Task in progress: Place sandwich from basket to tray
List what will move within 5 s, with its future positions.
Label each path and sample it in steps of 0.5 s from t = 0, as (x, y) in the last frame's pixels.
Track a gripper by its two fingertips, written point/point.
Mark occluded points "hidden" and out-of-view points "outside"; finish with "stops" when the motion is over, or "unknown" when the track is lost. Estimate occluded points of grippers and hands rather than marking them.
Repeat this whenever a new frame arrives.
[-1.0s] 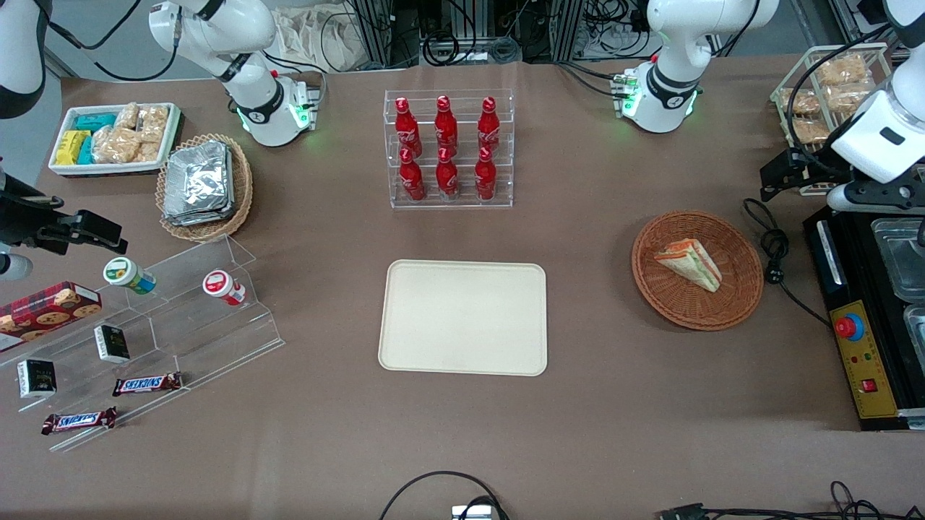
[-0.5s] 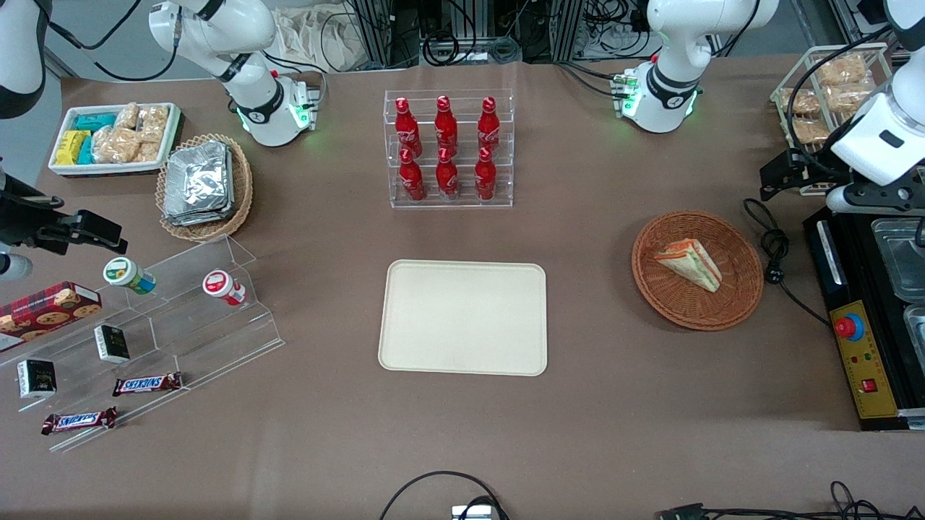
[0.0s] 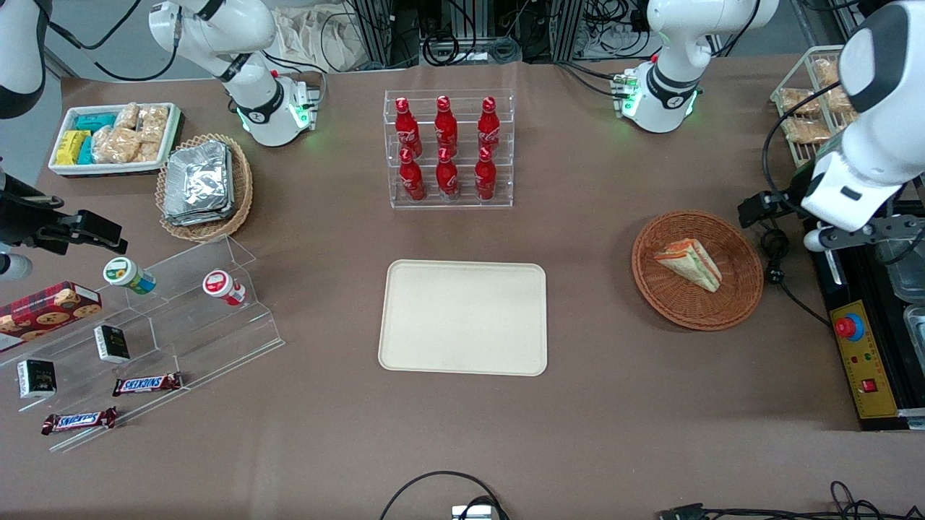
wrapped triangular sandwich: (691, 263) (691, 263) (691, 263) (691, 263) (691, 263) (688, 263) (685, 263) (682, 263) (671, 256) (650, 261) (608, 276)
right gripper: (795, 235)/(822, 243) (761, 238)/(784, 250) (732, 244)/(754, 256) (720, 252)/(741, 264) (708, 259)/(727, 271) (700, 259)/(717, 271) (692, 257)/(707, 269) (685, 256)/(698, 267) (667, 250)/(687, 255) (641, 253)/(664, 254) (597, 270)/(621, 270)

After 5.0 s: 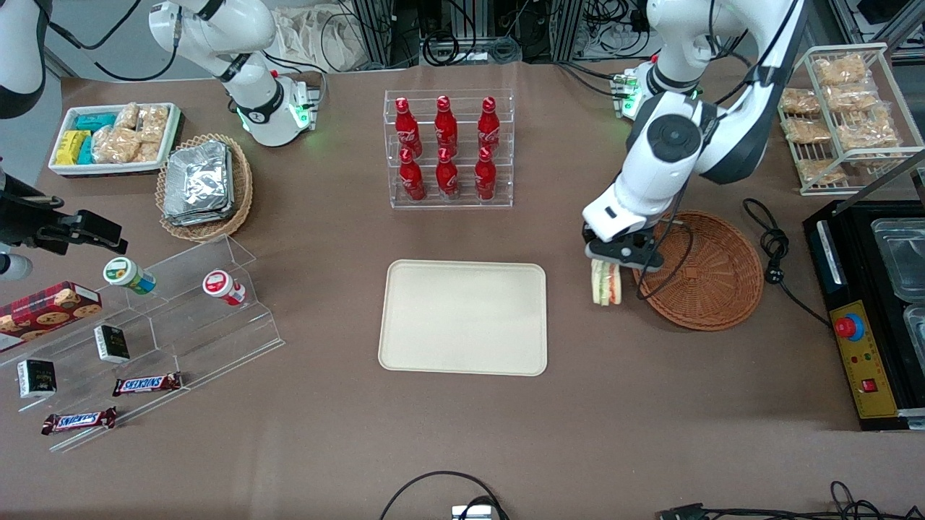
wrapped triangular sandwich: (606, 277) (565, 291) (535, 300) (523, 305) (513, 309) stops
right gripper: (594, 272)/(619, 272) (553, 289)/(576, 289) (524, 299)/(546, 299) (513, 305)/(535, 305) (503, 310)/(524, 310) (499, 309)/(521, 309) (496, 309)/(525, 309) (511, 323)/(540, 324) (575, 330)/(604, 333) (650, 325)/(679, 329) (732, 284)/(761, 290)

